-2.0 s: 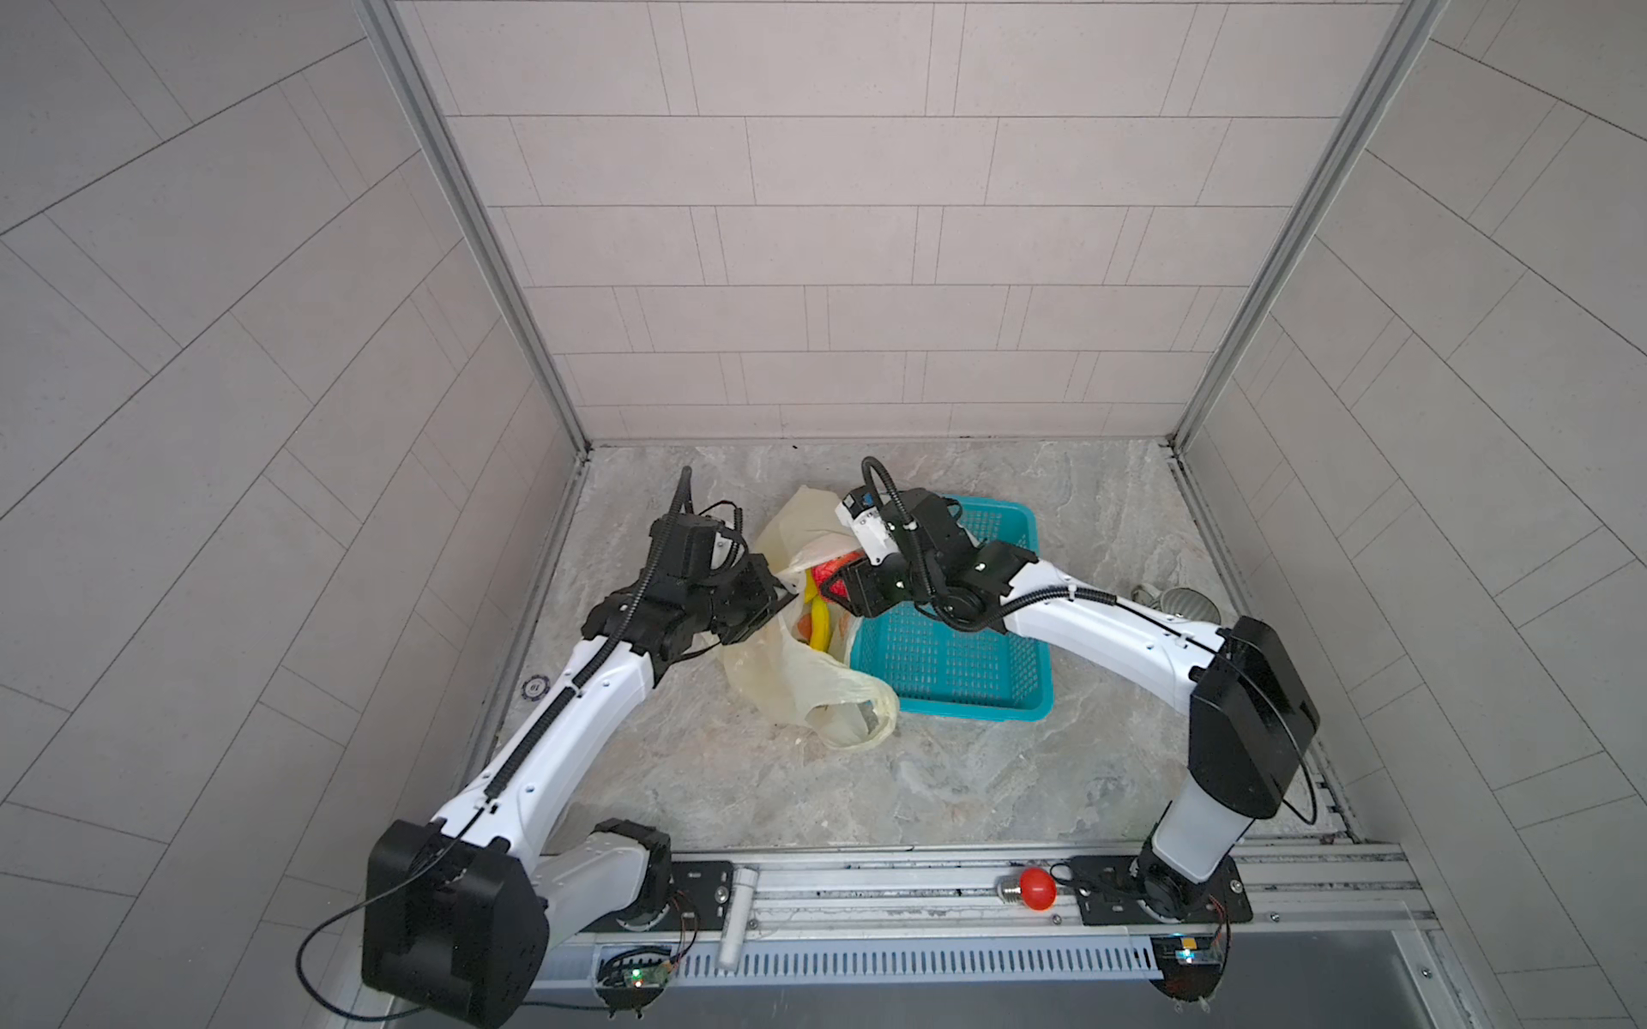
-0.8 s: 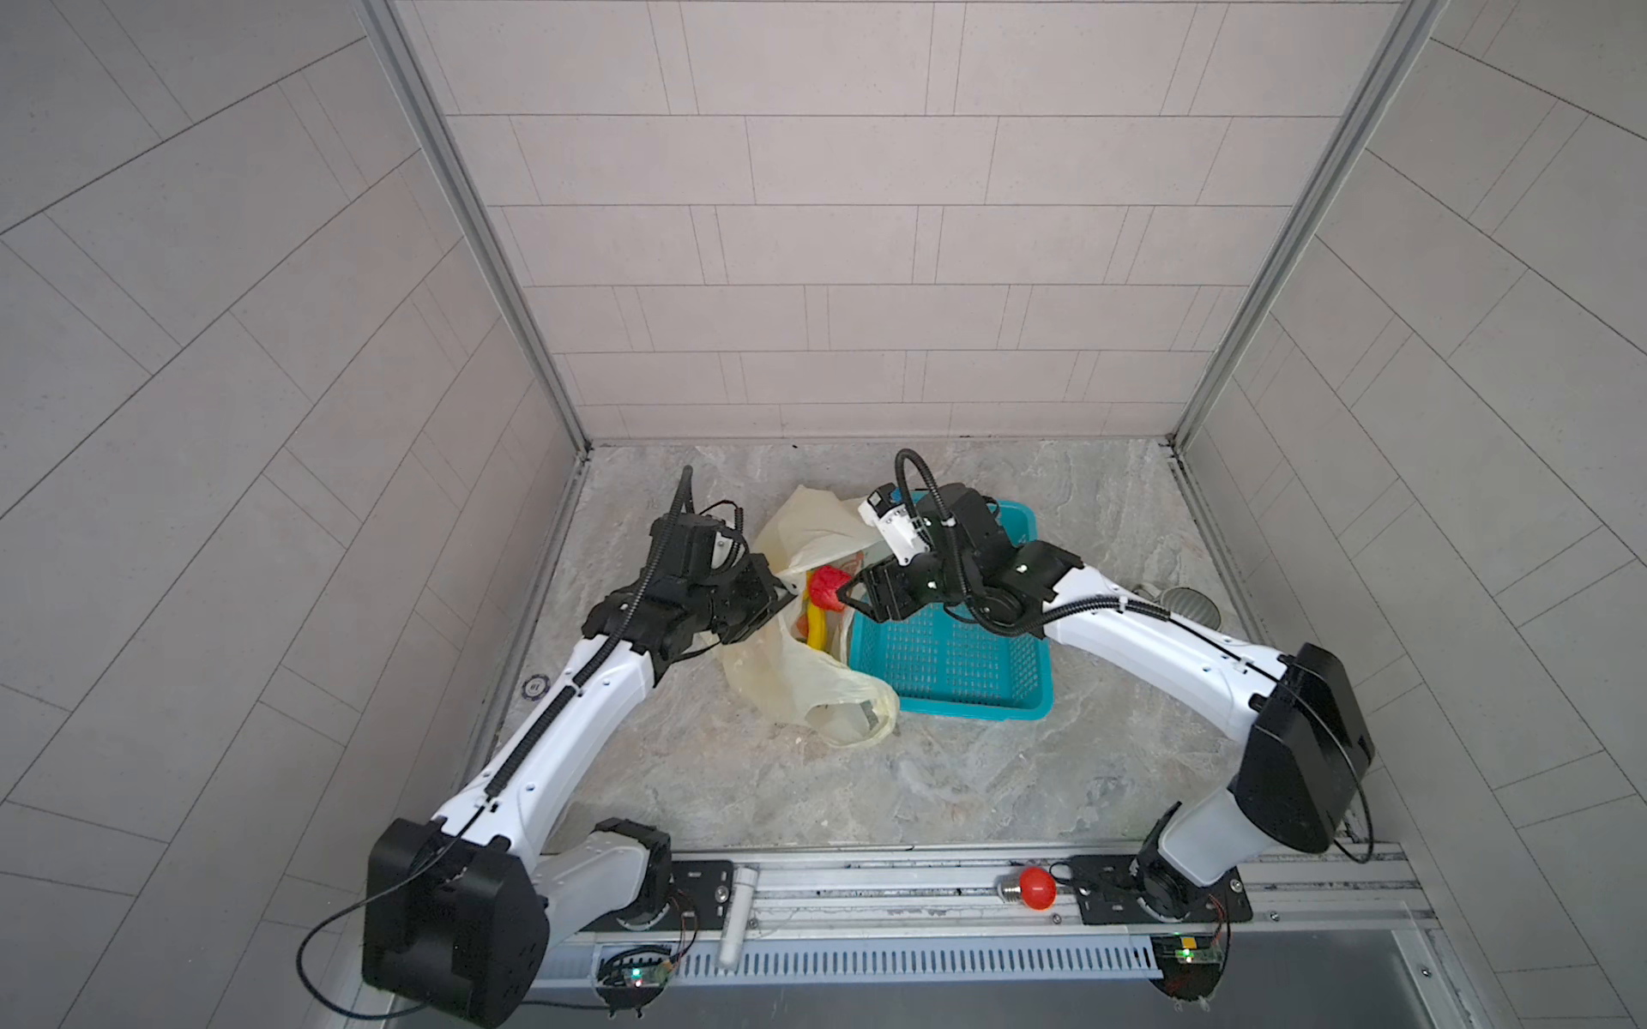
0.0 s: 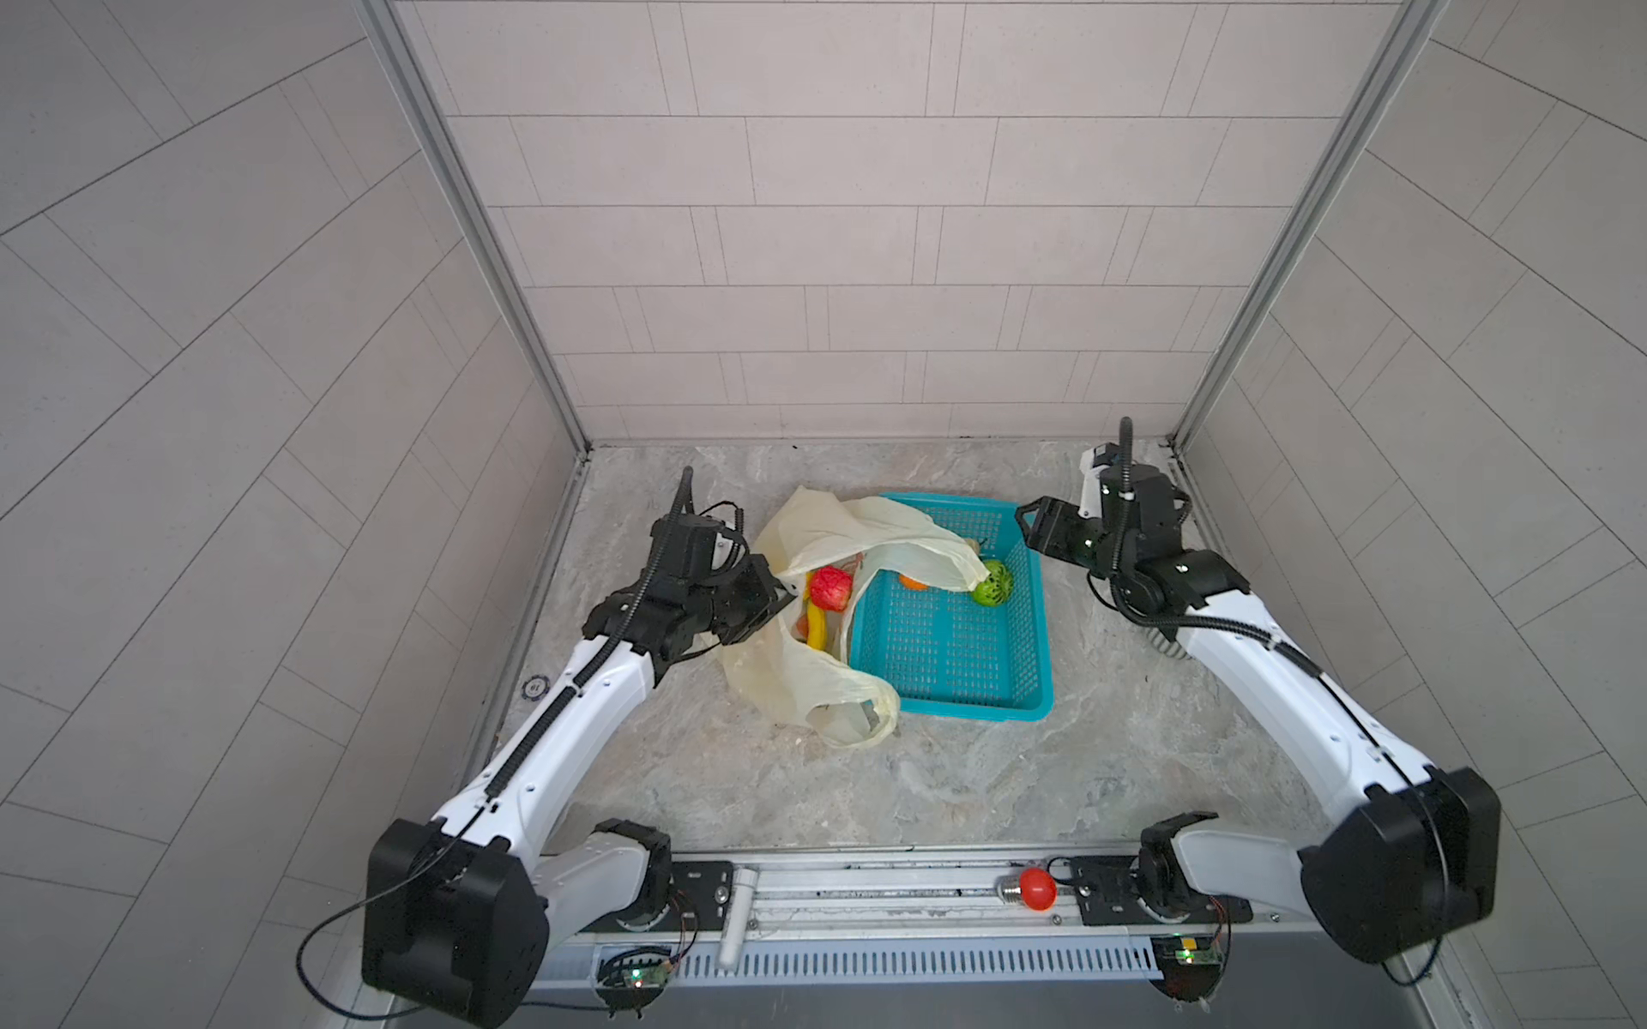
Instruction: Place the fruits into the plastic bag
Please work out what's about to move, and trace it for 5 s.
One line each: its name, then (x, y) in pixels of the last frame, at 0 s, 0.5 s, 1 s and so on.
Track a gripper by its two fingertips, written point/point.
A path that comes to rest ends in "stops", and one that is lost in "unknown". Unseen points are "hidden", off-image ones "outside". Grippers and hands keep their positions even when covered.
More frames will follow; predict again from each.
green fruit: (991, 581) (988, 584) (980, 589) (979, 589) (975, 589) (947, 570) (851, 588) (819, 579) hidden (821, 548) (823, 546)
right gripper: (1017, 517)/(1029, 502) (980, 569)/(988, 545) (980, 584)/(957, 548) (986, 597)/(965, 565) (986, 597)/(965, 569) (936, 577)/(940, 550) (838, 598)/(864, 568) (804, 588)/(833, 559) (809, 570)/(831, 543) (821, 554)/(842, 532) (832, 567)/(858, 542)

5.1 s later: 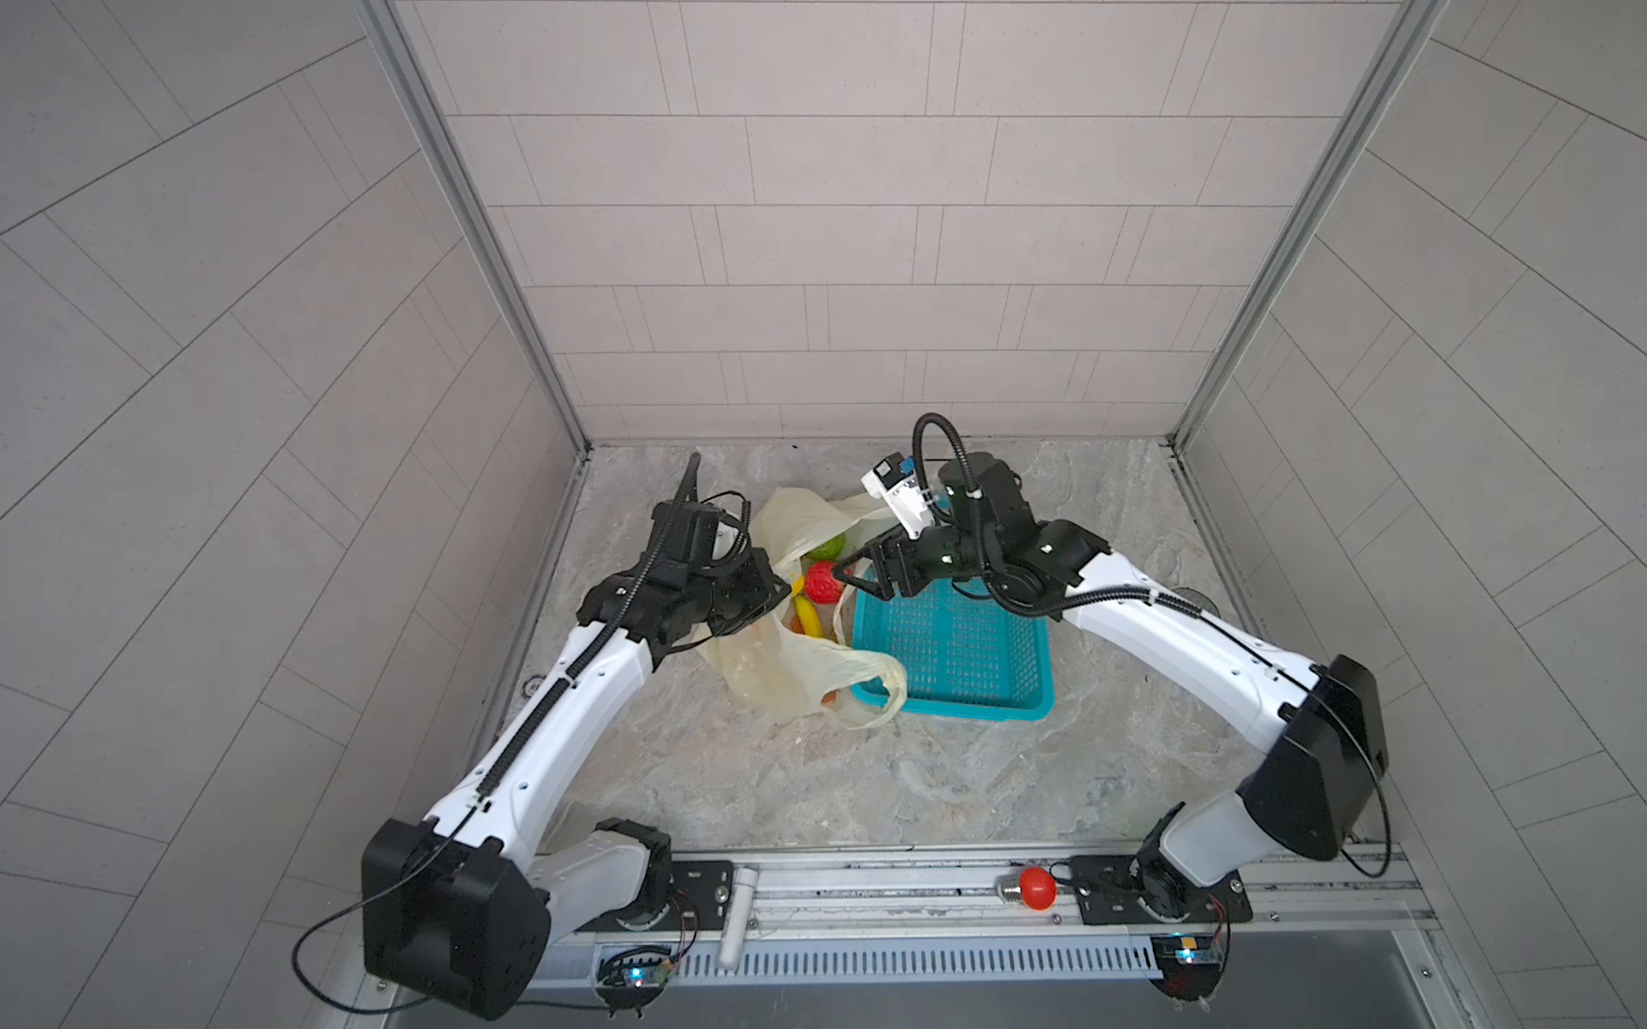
beige fruit: hidden hidden hidden hidden hidden hidden (987, 483) (852, 581) (818, 572) (808, 590) (800, 605)
right gripper: (834, 571)/(862, 545) (1019, 489)/(1006, 455) (952, 533)/(950, 512) (953, 538)/(937, 512) (963, 545)/(942, 520) (968, 541)/(953, 521) (964, 489)/(987, 470) (831, 597)/(865, 569) (799, 565)/(829, 542) (811, 556)/(837, 534) (843, 547)/(855, 524)

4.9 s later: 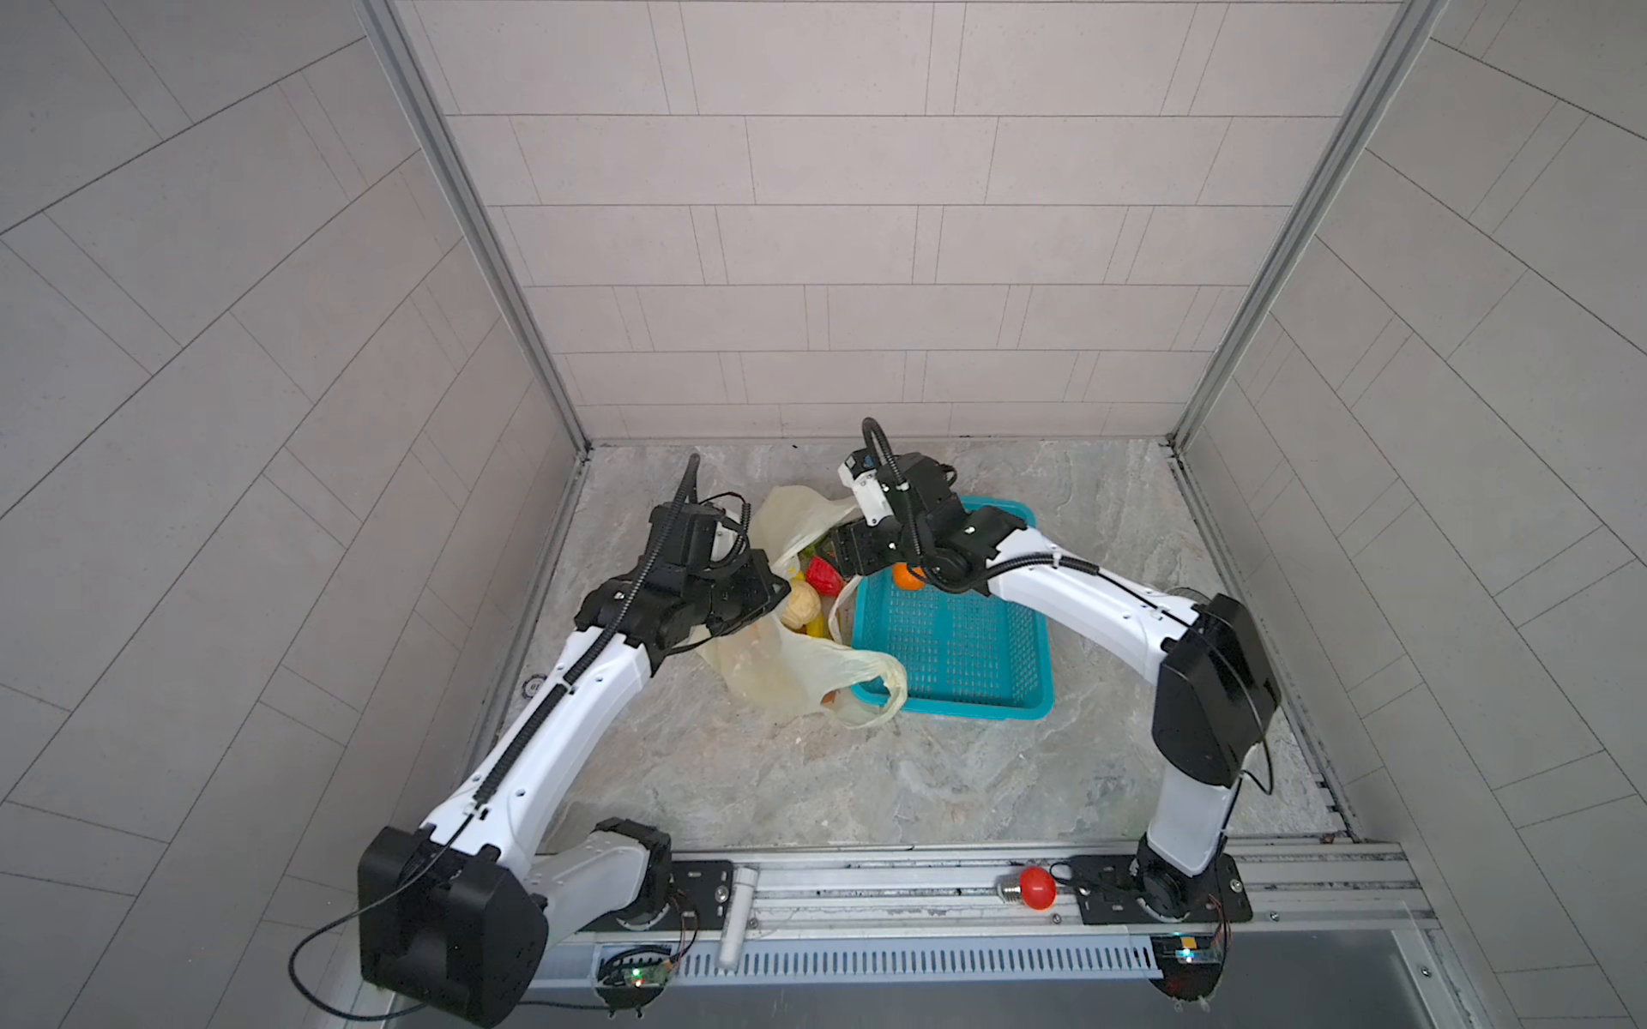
orange: (911, 574) (911, 574) (911, 574) (911, 574) (911, 574) (911, 574) hidden (983, 493) (857, 553) (815, 564) (801, 570)
right gripper: (821, 548)/(844, 527) (930, 546)/(899, 509) (985, 526)/(973, 499) (949, 558)/(934, 530) (930, 568)/(910, 542) (926, 571)/(908, 549) (942, 550)/(932, 527) (969, 503)/(978, 477) (839, 566)/(870, 540) (803, 573)/(826, 547) (799, 563)/(820, 539)

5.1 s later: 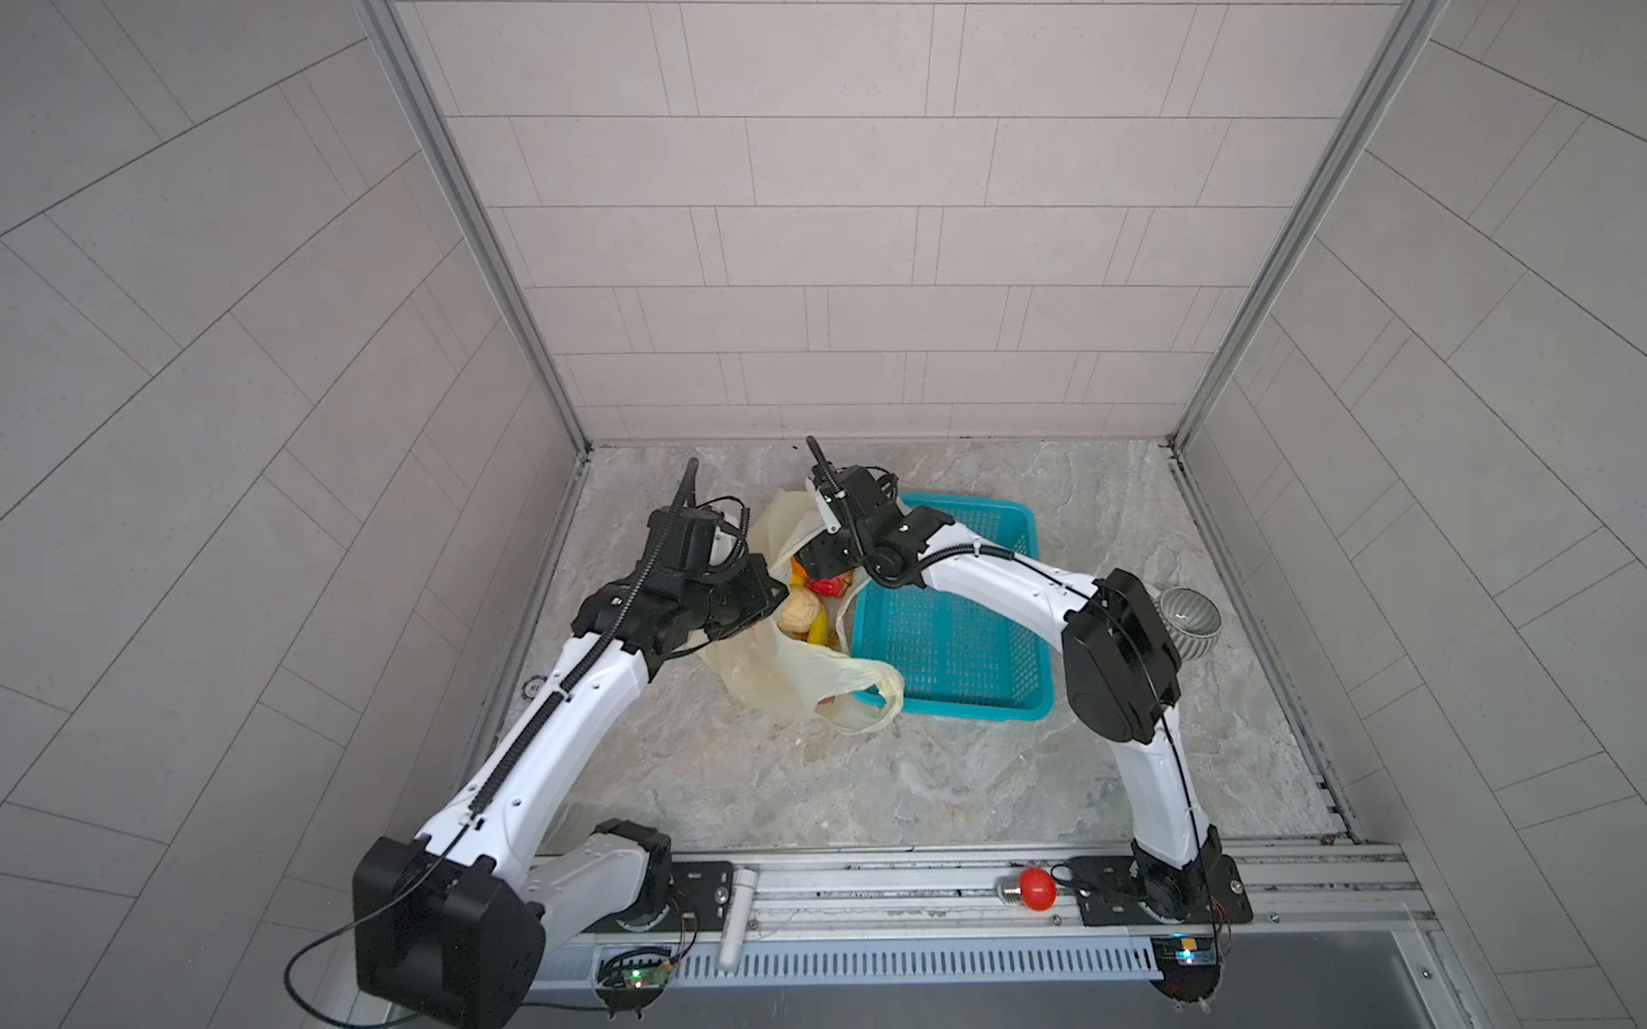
yellow banana: (816, 623) (818, 617) (818, 612) (815, 607) (800, 589) hidden hidden hidden hidden hidden hidden
cream plastic bag: (806, 610) (808, 607) (816, 602) (812, 599) (798, 589) (787, 574) (806, 563) (821, 563) stops
left gripper: (787, 587)/(782, 594) (787, 587)/(782, 594) (787, 587)/(782, 594) (785, 587)/(780, 595) (775, 589)/(769, 597) (751, 561)/(746, 569) (769, 540)/(764, 548) (787, 551)/(782, 561) (737, 541)/(720, 544) (687, 532)/(658, 528) (687, 553)/(635, 554)
right gripper: (798, 561)/(818, 538) (818, 561)/(849, 535) (872, 682)/(906, 659) (860, 673)/(884, 654) (860, 592)/(867, 587) (834, 499)/(839, 491) (854, 463)/(862, 455) (921, 468)/(929, 460) (995, 523)/(1004, 503) (1069, 578)/(1079, 545) (1076, 593)/(1115, 572)

